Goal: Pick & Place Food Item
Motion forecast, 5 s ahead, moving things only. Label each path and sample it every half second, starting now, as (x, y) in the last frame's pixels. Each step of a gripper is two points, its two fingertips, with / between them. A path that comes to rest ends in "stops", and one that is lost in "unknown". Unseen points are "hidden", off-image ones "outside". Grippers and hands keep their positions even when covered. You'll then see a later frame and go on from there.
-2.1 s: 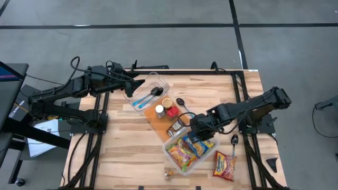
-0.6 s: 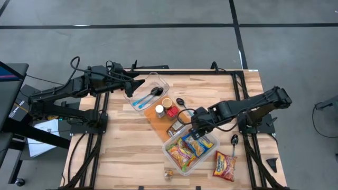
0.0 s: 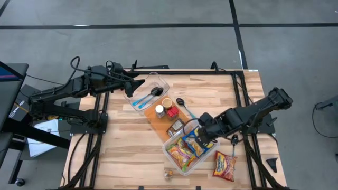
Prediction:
red snack bag: (224, 166) (224, 166) (224, 166) (224, 166) (224, 166) (224, 166) (224, 167) (224, 168) (223, 170) (222, 177) (212, 175)
robot's left gripper: (140, 74)/(145, 80) (140, 74)/(145, 80) (141, 73)/(146, 80) (140, 58)/(143, 63) (152, 69)/(155, 74) (151, 81)/(152, 88) (148, 94)/(148, 103) stops
robot's right gripper: (203, 136)/(206, 133) (210, 137)/(213, 134) (238, 147)/(236, 142) (240, 145)/(235, 141) (233, 158)/(225, 152) (232, 166)/(225, 161) (229, 170)/(225, 167) (227, 170)/(224, 168) (226, 171)/(226, 171) (230, 179)/(230, 179) (219, 178)/(219, 178)

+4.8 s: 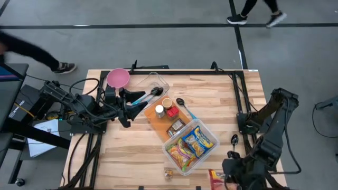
red snack bag: (221, 182) (199, 165) (181, 159) (181, 154) stops
robot's left gripper: (146, 93)/(147, 102) (146, 93)/(147, 102) (145, 95)/(145, 105) (142, 99)/(141, 110) (142, 101)/(141, 112) (142, 102)/(141, 113) (142, 102)/(141, 113) (142, 101)/(141, 113) (139, 94)/(142, 107) (135, 80)/(141, 92) (133, 82)/(136, 96)
robot's right gripper: (228, 182)/(228, 182) (202, 159)/(202, 159) (184, 155)/(184, 155) (184, 151)/(184, 151) (187, 145)/(187, 145) (184, 150)/(184, 150) (182, 156)/(182, 156) (183, 148)/(186, 146) (194, 131)/(195, 128) (198, 105)/(200, 102) (196, 93)/(198, 92)

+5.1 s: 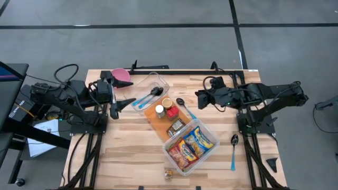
robot's left gripper: (134, 83)/(136, 98) (135, 86)/(136, 101) (135, 79)/(138, 93) (135, 77)/(139, 89) stops
robot's right gripper: (195, 93)/(198, 91) (195, 98)/(198, 97) (205, 100)/(209, 99) (213, 103)/(216, 101) (220, 109)/(224, 108) (222, 112)/(226, 111) (223, 114)/(227, 113) (231, 125)/(234, 125) (234, 132)/(238, 132) (236, 135)/(240, 135) (237, 143)/(241, 143)

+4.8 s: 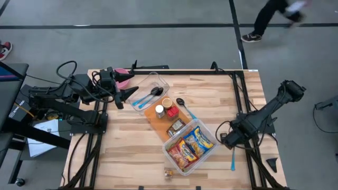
blue-handled spoon: (234, 151) (234, 151) (234, 151) (234, 151) (234, 151) (234, 152) (233, 153) (233, 149) (233, 138) (225, 126) (222, 114)
robot's left gripper: (135, 75)/(139, 87) (135, 75)/(139, 86) (135, 74)/(139, 85) (134, 71)/(139, 81) stops
robot's right gripper: (235, 143)/(239, 143) (234, 146)/(238, 145) (232, 146)/(236, 146) (233, 148)/(237, 148) (232, 150)/(235, 150) (232, 149)/(235, 149) (233, 149)/(233, 149) (232, 146)/(232, 146) (233, 134)/(233, 134) (224, 126)/(224, 126) (223, 111)/(223, 111)

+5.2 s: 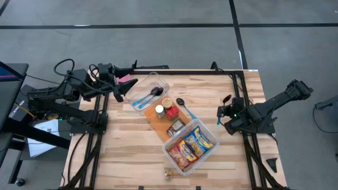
blue-handled spoon: (223, 109) (216, 96) (206, 83) (202, 78) (194, 78) (173, 76) (161, 75) (161, 75) (160, 77) stops
robot's left gripper: (134, 69)/(138, 79) (140, 72)/(144, 81) (143, 73)/(148, 83) (143, 74)/(148, 84) (157, 84)/(161, 96) (162, 80)/(168, 92) (154, 74)/(162, 85) (154, 74)/(162, 85) (156, 77)/(161, 83) (159, 80)/(159, 80) (159, 81)/(159, 81)
robot's right gripper: (223, 106)/(223, 106) (217, 94)/(217, 94) (206, 78)/(206, 78) (205, 75)/(205, 75) (197, 74)/(197, 74) (170, 77)/(170, 77) (158, 77)/(158, 77) (158, 77)/(158, 77) (158, 80)/(158, 80) stops

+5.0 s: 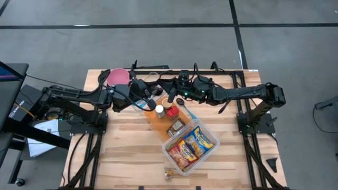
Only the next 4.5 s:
blue-handled spoon: (159, 79) (159, 79) (156, 80) (152, 82) (148, 84) (147, 85) (148, 90) (148, 90) stops
robot's left gripper: (159, 81)/(159, 81) (159, 81)/(159, 81) (158, 80)/(158, 80) (156, 79)/(156, 79) (149, 83)/(150, 83) (147, 88)/(147, 88) (148, 89)/(148, 89) (149, 93)/(149, 93) (148, 86)/(148, 86) (147, 93)/(148, 93)
robot's right gripper: (157, 82)/(157, 81) (156, 82)/(158, 80) (156, 82)/(158, 80) (156, 82)/(158, 80) (163, 104)/(165, 100) (192, 113)/(194, 110) (199, 111)/(200, 107) (200, 112)/(201, 109) (205, 110)/(206, 107) (205, 108)/(206, 104)

